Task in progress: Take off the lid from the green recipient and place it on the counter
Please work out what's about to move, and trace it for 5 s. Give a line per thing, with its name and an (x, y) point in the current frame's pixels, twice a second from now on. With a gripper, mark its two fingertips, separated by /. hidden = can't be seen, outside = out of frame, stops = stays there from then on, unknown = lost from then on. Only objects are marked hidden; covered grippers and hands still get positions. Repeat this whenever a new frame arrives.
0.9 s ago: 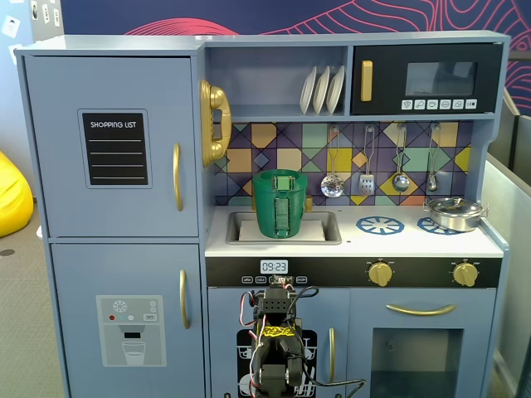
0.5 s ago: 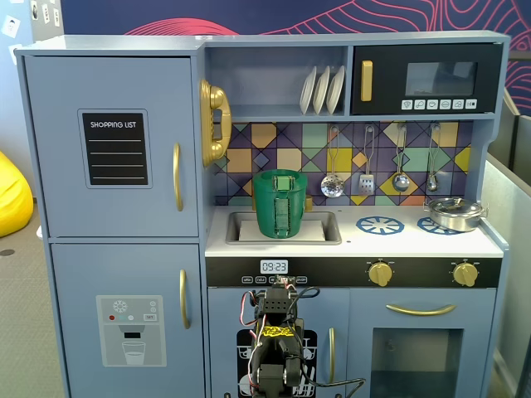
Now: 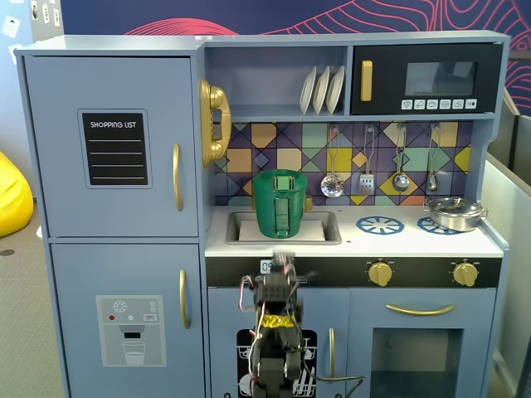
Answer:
green lid: (280, 180) (280, 180) (280, 180) (280, 180) (280, 180) (278, 177) (322, 170) (363, 184) (376, 216) (377, 228) (377, 231)
black robot gripper: (276, 281)/(286, 281) (270, 218)/(290, 218) (268, 190)/(294, 190) (270, 185)/(295, 185) (274, 183)/(292, 183) (273, 178)/(289, 177) (310, 174)/(326, 174) (346, 187)/(362, 190) (358, 217)/(375, 220) (357, 228)/(379, 232) (329, 237)/(350, 242)

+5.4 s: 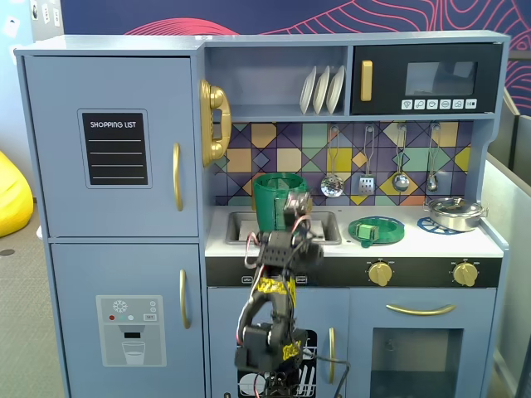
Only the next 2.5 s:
black robot gripper: (302, 245)/(320, 250) (294, 264)/(308, 267) (285, 283)/(295, 284) (277, 302)/(282, 302) stops

